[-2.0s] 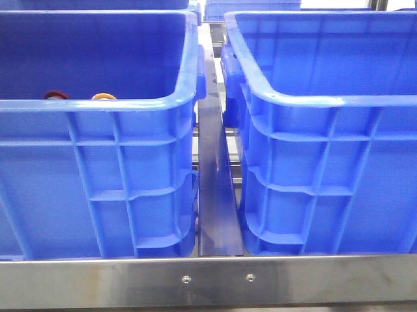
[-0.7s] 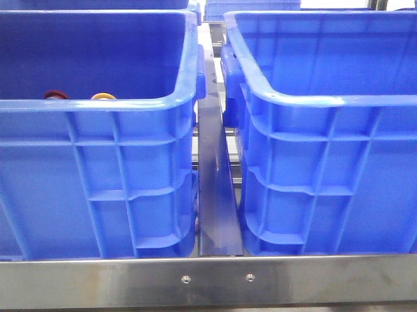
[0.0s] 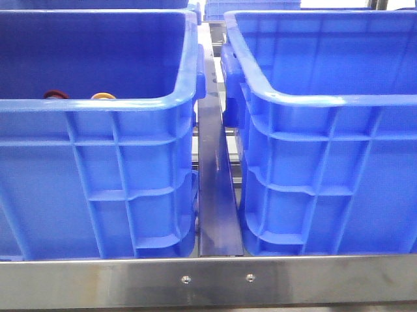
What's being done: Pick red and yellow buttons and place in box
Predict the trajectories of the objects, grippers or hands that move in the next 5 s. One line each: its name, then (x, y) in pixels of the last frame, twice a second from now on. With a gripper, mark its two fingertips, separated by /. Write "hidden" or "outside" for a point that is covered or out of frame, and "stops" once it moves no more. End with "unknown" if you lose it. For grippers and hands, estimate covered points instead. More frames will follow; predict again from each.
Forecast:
red mushroom push button: (55, 106) (55, 106) (52, 103) (49, 101) (45, 78) (39, 25) (149, 13) (206, 14) stops
left gripper: outside (0, 91)/(38, 86) (11, 100)/(43, 95) (21, 109)/(49, 103) (27, 91)/(52, 85) (25, 31)/(53, 27) (136, 17)/(164, 10) (192, 18)/(220, 12) stops

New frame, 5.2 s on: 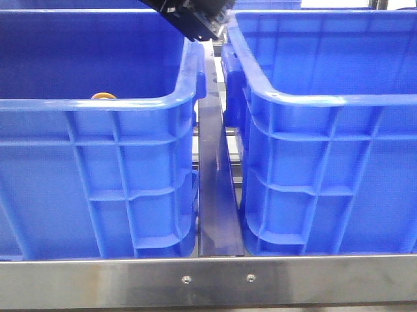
red mushroom push button: (206, 14) (206, 14) (206, 14) (206, 13) (241, 9) (298, 4) (351, 14) (354, 55) (334, 94) stops
left gripper: (192, 18)/(220, 12) (192, 18)/(220, 12) (192, 18)/(220, 12) (192, 16)/(221, 10) (185, 19)/(224, 11) (174, 24)/(229, 13) (175, 28)/(243, 14) (184, 28)/(255, 14) stops
right gripper: outside outside outside outside outside outside outside (339, 34)/(365, 37) (317, 79)/(342, 80) (312, 86)/(341, 87) (311, 71)/(355, 72)

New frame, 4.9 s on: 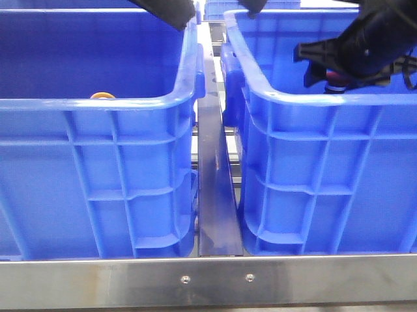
yellow mushroom push button: (102, 109) (102, 109) (102, 109) (102, 109) (102, 109) (102, 109) (102, 109) hidden (108, 63) (147, 30) (194, 34)
left gripper: (184, 28)/(256, 14) (184, 28)/(256, 14) (184, 28)/(256, 14) outside (33, 80)/(100, 74) (56, 115)/(119, 107) (68, 130)/(125, 125) (88, 119)/(116, 115) (94, 74)/(123, 71) (137, 34)/(167, 30) (187, 36)/(219, 31)
right gripper: (307, 86)/(351, 87) (319, 40)/(364, 43) outside outside outside outside outside outside outside outside outside

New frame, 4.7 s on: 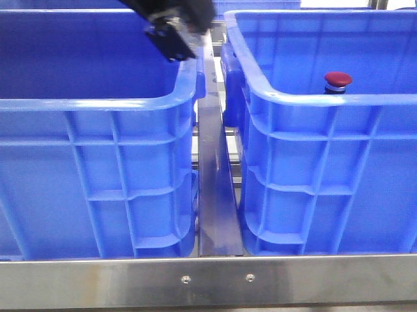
yellow mushroom push button: (180, 31) (203, 35) (203, 35) (203, 35) (215, 29) (236, 19) (256, 10) (392, 21) hidden (407, 92) hidden
left gripper: (175, 34)/(205, 29) (195, 38)/(229, 32) (195, 38)/(229, 32) (195, 38)/(228, 32) (191, 40)/(232, 33) (185, 42)/(238, 34) (179, 45)/(244, 34) (179, 45)/(244, 34) stops
right gripper: outside outside outside outside outside outside outside outside outside (390, 79)/(416, 81) (379, 79)/(416, 81)

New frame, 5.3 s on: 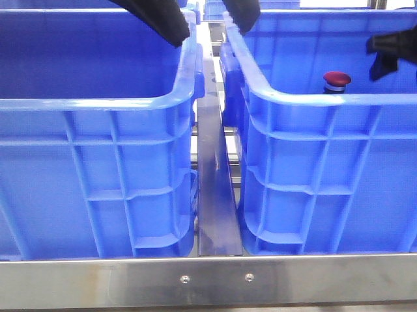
left gripper: (180, 44)/(247, 32) (98, 36)/(140, 24) (16, 28)/(33, 16) outside outside outside outside outside outside outside outside

